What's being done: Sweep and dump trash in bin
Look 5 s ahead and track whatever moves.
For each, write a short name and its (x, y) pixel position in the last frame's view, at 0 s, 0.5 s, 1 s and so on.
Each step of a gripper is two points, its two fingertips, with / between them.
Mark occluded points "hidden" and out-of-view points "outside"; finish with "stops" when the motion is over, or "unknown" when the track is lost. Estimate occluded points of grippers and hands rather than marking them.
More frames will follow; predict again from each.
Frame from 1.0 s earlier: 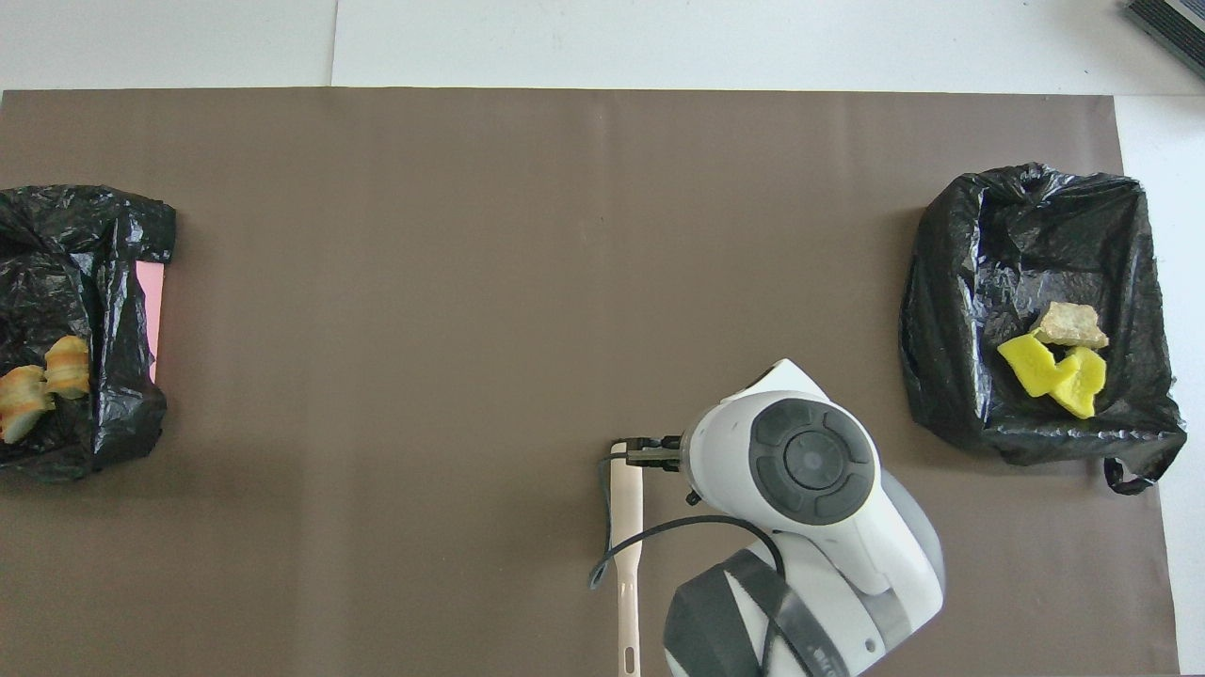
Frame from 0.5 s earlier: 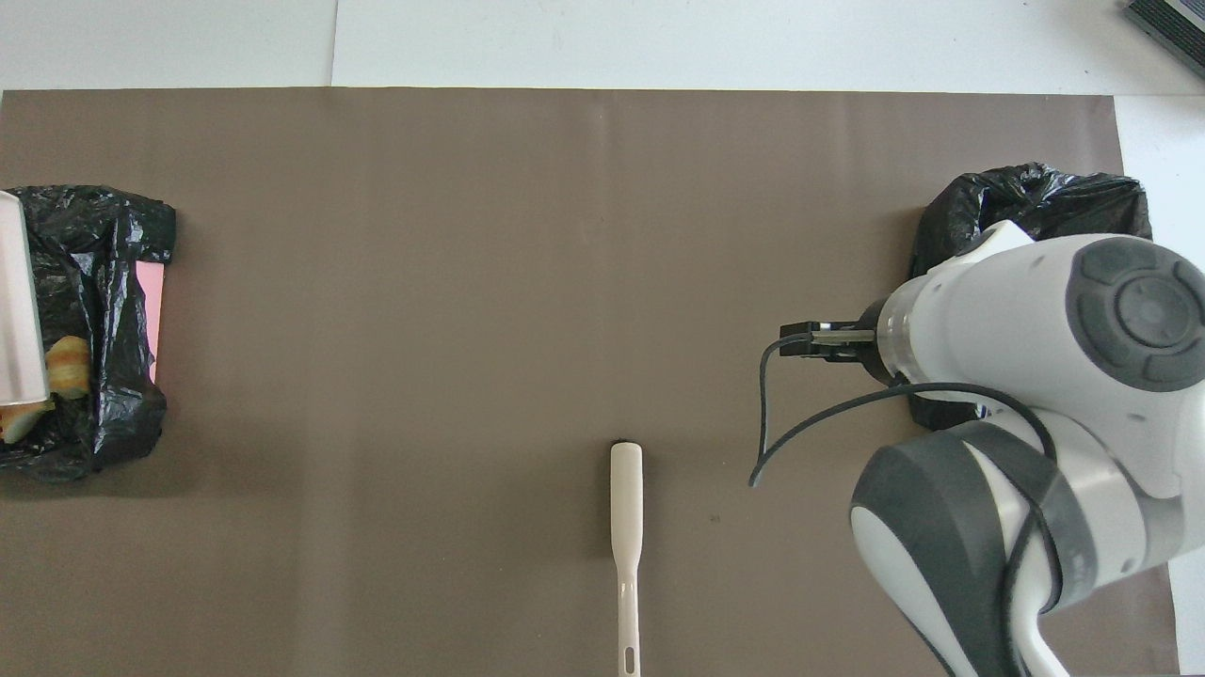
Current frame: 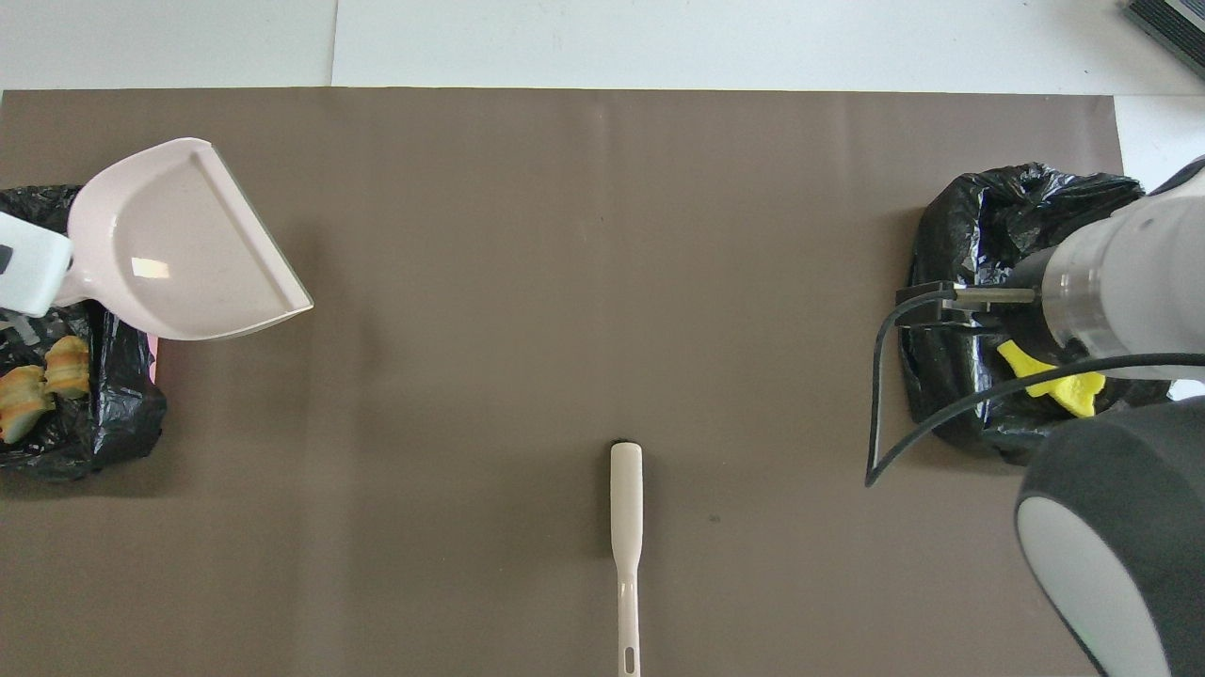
pale pink dustpan: (173, 246) (397, 230) (509, 223) (597, 222) (618, 240) (622, 251) stops
robot's left gripper: (41, 313)/(25, 287) (336, 310)/(315, 295) (502, 308)/(477, 300) (587, 303)/(562, 299) (617, 315)/(594, 312) (634, 322)/(607, 321) (615, 282)/(548, 278) (453, 264)/(369, 252) (271, 283)/(170, 264) (95, 308)/outside (93, 309)/outside
robot's right gripper: (1022, 321)/(914, 314) outside/(1095, 318) outside/(1112, 349) (1197, 348)/(1091, 348) (1186, 330)/(1081, 330) stops

